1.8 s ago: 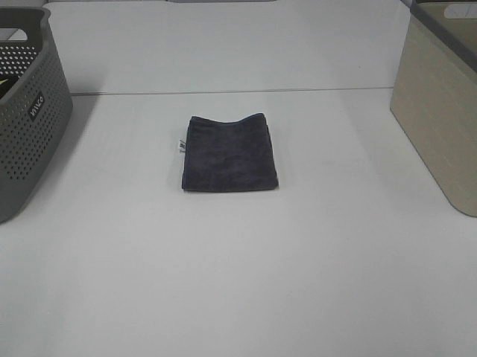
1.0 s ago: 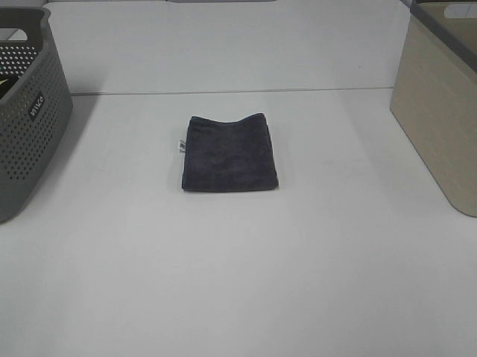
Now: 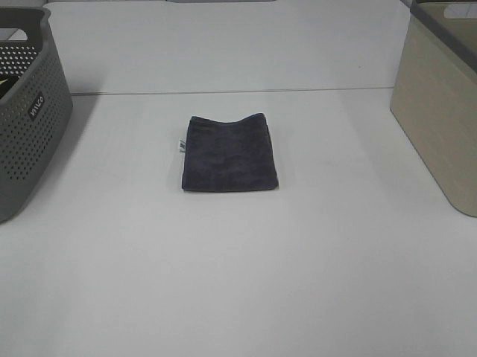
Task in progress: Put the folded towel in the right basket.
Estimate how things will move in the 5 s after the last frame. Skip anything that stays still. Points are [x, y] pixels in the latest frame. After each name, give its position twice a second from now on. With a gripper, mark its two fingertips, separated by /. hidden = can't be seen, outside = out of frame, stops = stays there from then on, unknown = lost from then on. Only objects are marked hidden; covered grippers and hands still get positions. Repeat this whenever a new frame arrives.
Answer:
black robot gripper: outside outside outside outside outside outside outside [334, 85]/[373, 94] [292, 123]/[324, 133] [254, 150]/[282, 160] [249, 152]/[265, 155]

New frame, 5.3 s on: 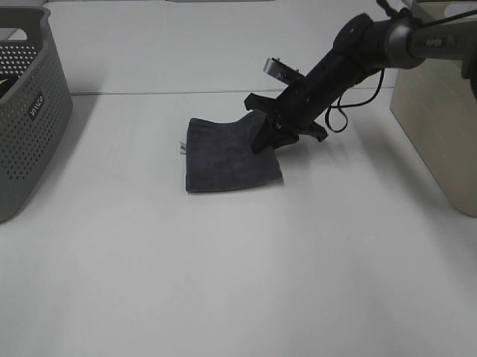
folded dark gray towel: [232, 154] [292, 59] [402, 6] hidden hidden hidden hidden hidden hidden hidden hidden
black robot gripper: [254, 152]/[260, 152] [287, 34]/[293, 36] outside outside outside outside outside outside outside outside outside

